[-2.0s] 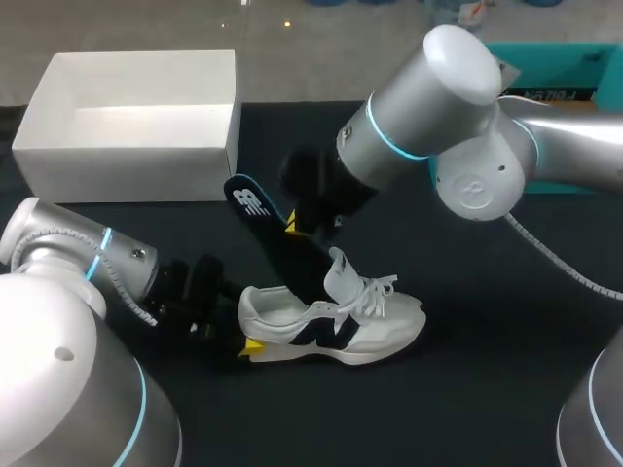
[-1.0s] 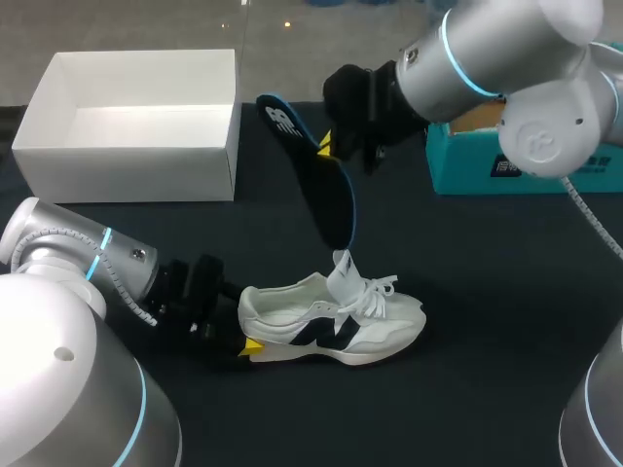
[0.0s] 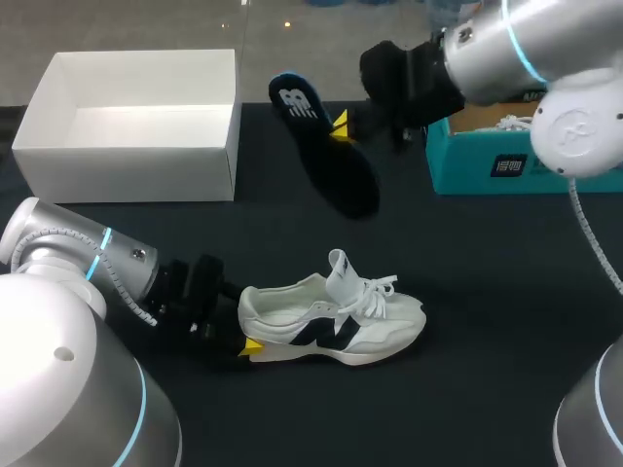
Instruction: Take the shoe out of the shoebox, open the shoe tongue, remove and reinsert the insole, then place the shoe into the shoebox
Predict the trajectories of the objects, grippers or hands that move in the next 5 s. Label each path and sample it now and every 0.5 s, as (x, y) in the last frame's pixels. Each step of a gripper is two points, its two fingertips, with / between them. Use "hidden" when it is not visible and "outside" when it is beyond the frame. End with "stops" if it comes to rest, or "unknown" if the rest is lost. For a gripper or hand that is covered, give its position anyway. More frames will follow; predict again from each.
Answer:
black and blue insole: (326, 149) (360, 133) (385, 128) (401, 133) (404, 147) (399, 160) stops
robot's right gripper: (334, 135)/(334, 135) (378, 124)/(378, 124) (409, 122)/(409, 121) (410, 128)/(410, 128) (422, 140)/(422, 140) (414, 153)/(414, 152) (416, 157)/(416, 157) stops

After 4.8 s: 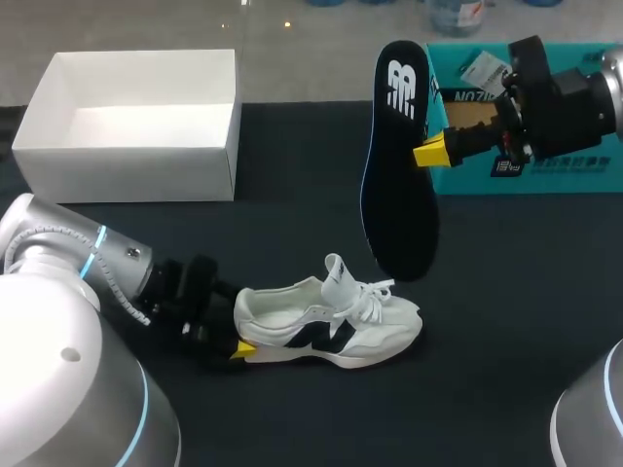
robot's left gripper: (257, 312)/(254, 351) (257, 313)/(254, 353) (259, 309)/(256, 350) (264, 304)/(259, 344) (264, 303)/(259, 344) (257, 300)/(253, 342) (252, 288)/(246, 330) (238, 276)/(230, 317) (228, 269)/(219, 313) (223, 269)/(215, 313) (233, 264)/(225, 309)

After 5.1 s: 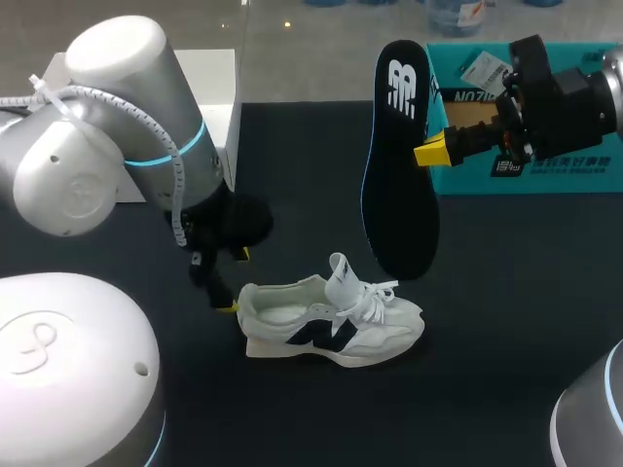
white sneaker: (331, 321) (331, 321) (331, 321) (331, 321) (329, 319) (320, 298) (325, 293) (326, 286) (325, 282) (334, 278) (333, 282)
robot's left gripper: (242, 263)/(233, 308) (283, 262)/(278, 305) (318, 261)/(314, 301) (328, 278)/(326, 298) (320, 288)/(319, 290) (312, 277)/(311, 279) (315, 260)/(313, 262) (327, 255)/(324, 255) (336, 258)/(333, 257) (341, 251)/(338, 251) (349, 264)/(343, 262)

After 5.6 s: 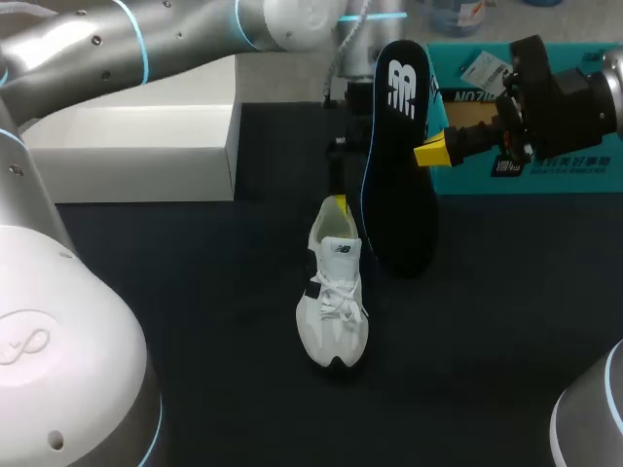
black and blue insole: (399, 163) (427, 139) (454, 115) (478, 85) (479, 74) (469, 81) (456, 85) (451, 93) (448, 101) (436, 102) (409, 108)
robot's left gripper: (397, 209)/(347, 215) (403, 170)/(351, 191) (401, 164)/(354, 196) (411, 130)/(370, 173) (392, 99)/(362, 148) (402, 77)/(382, 129) (434, 78)/(416, 127) (440, 94)/(432, 115) (452, 102)/(450, 106) (440, 106)/(438, 109) (414, 110)/(413, 113)
robot's right gripper: (416, 157)/(416, 157) (475, 115)/(475, 114) (487, 99)/(487, 99) (499, 71)/(499, 71) (495, 58)/(495, 58) (481, 64)/(481, 64) (462, 70)/(462, 71) (455, 77)/(455, 77) (454, 83)/(454, 84) (471, 63)/(465, 83) (499, 53)/(488, 89)

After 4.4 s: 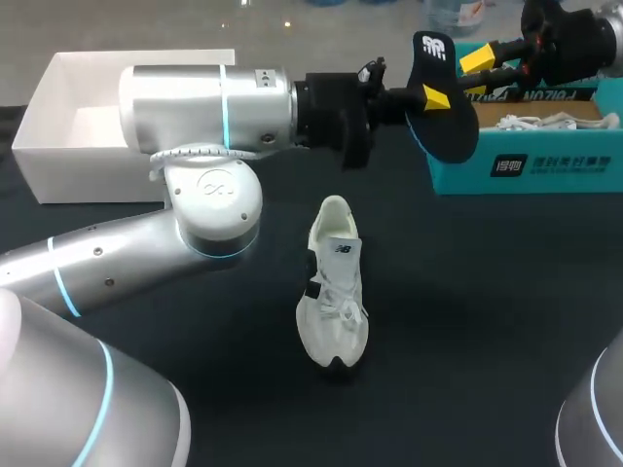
black and blue insole: (442, 100) (414, 107) (404, 105) (397, 100) (389, 99) (384, 97) (380, 89) (378, 88) (377, 94) (380, 102) (385, 114)
robot's left gripper: (446, 105)/(444, 108) (416, 110)/(415, 113) (411, 102)/(410, 106) (405, 103)/(404, 107) (397, 95)/(397, 100) (389, 93)/(389, 98) (388, 84)/(388, 89) (383, 77)/(383, 80) (382, 74)/(381, 74) (381, 75)/(380, 73) (384, 89)/(384, 86)
robot's right gripper: (462, 69)/(458, 84) (498, 53)/(486, 88) (497, 66)/(487, 104) (511, 90)/(499, 130) stops

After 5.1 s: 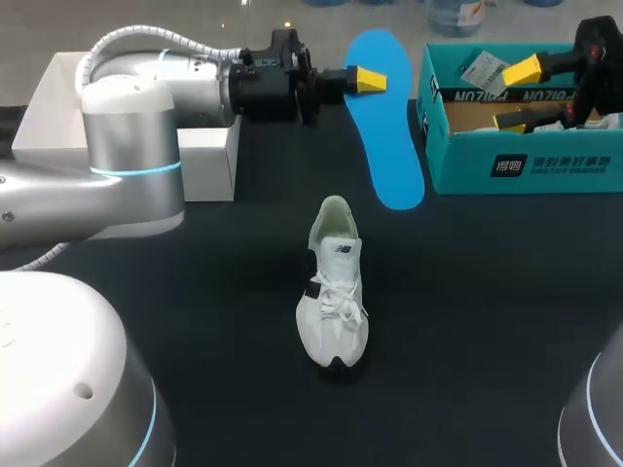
black and blue insole: (386, 117) (416, 107) (434, 106) (431, 111) (422, 122) (420, 125) (421, 127) (422, 127) (420, 125) stops
robot's left gripper: (385, 88)/(385, 85) (415, 78)/(415, 75) (427, 75)/(427, 72) (432, 82)/(432, 79) (413, 96)/(413, 93) (420, 98)/(420, 94) (420, 103)/(420, 99) (417, 101)/(418, 97) (417, 98)/(418, 94) stops
robot's right gripper: (503, 84)/(495, 123) (455, 77)/(454, 116) (452, 87)/(453, 106) (448, 89)/(448, 110) (477, 78)/(496, 120) (467, 65)/(510, 97) (445, 51)/(498, 75) (408, 51)/(467, 68) (401, 49)/(463, 60) (399, 48)/(461, 59) (397, 52)/(461, 61)

